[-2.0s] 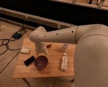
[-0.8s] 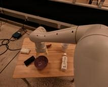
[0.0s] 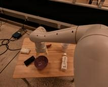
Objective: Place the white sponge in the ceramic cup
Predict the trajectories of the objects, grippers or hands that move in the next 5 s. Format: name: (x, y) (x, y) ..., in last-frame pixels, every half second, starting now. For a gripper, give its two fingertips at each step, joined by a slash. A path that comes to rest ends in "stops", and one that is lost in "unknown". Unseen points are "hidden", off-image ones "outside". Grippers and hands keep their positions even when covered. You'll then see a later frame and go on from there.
robot's right gripper: (38, 58)/(48, 56) (38, 58)/(48, 56) (38, 57)/(48, 56) (31, 53)/(41, 52) (24, 53)/(34, 49) (19, 53)/(26, 46) (19, 53)/(24, 45) (21, 53)/(25, 46) (21, 54)/(25, 47) (22, 55)/(26, 48) (22, 55)/(26, 48)

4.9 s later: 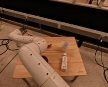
white sponge: hidden hidden hidden hidden (27, 46) (31, 44) (37, 42) (42, 41) (45, 40) (47, 40) (48, 40)
robot's right gripper: (22, 55)/(26, 48) (22, 55)/(26, 48) (23, 53)/(25, 50) (24, 51)/(24, 50) (24, 47)/(24, 46) (28, 43)/(28, 43) (35, 40)/(36, 40) (41, 39)/(41, 39) (44, 39)/(45, 38) (48, 38)/(48, 38) (48, 38)/(49, 38)

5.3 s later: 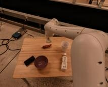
white sponge: (49, 40) (49, 40) (50, 40) (53, 39) (57, 39) (59, 39) (61, 40) (63, 41) (64, 42) (65, 43) (65, 43)
robot's right gripper: (48, 38)/(49, 38) (48, 38)/(49, 38) (49, 38)/(50, 38) (53, 37)/(54, 37) (56, 37)/(57, 37) (58, 37)/(59, 37) (60, 38)/(61, 38) (63, 38)/(63, 38) (63, 39)/(64, 39) (64, 40)/(65, 40) (65, 40)/(66, 40)

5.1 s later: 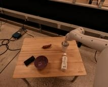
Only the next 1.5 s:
robot's right gripper: (65, 40)/(66, 40) (63, 41)/(67, 41) (60, 42)/(69, 41) (60, 42)/(69, 42)

